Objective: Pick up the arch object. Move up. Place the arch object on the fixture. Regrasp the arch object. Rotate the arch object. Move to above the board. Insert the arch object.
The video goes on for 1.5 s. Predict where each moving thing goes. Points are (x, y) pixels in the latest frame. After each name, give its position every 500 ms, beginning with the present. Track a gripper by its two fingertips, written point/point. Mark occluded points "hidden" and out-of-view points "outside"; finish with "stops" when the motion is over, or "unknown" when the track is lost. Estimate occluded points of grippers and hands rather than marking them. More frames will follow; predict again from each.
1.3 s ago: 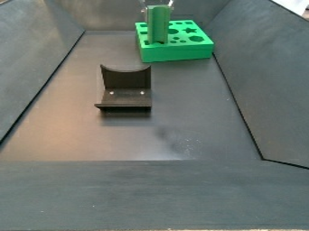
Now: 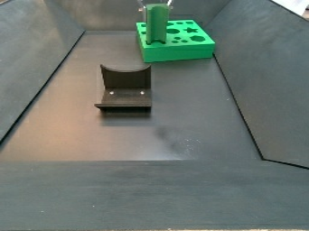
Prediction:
green arch object: (157, 23) (160, 24) (156, 26) (154, 33)
gripper: (150, 21)/(161, 20) (152, 22)/(164, 21) (149, 23)/(161, 22) (148, 32)/(159, 31)

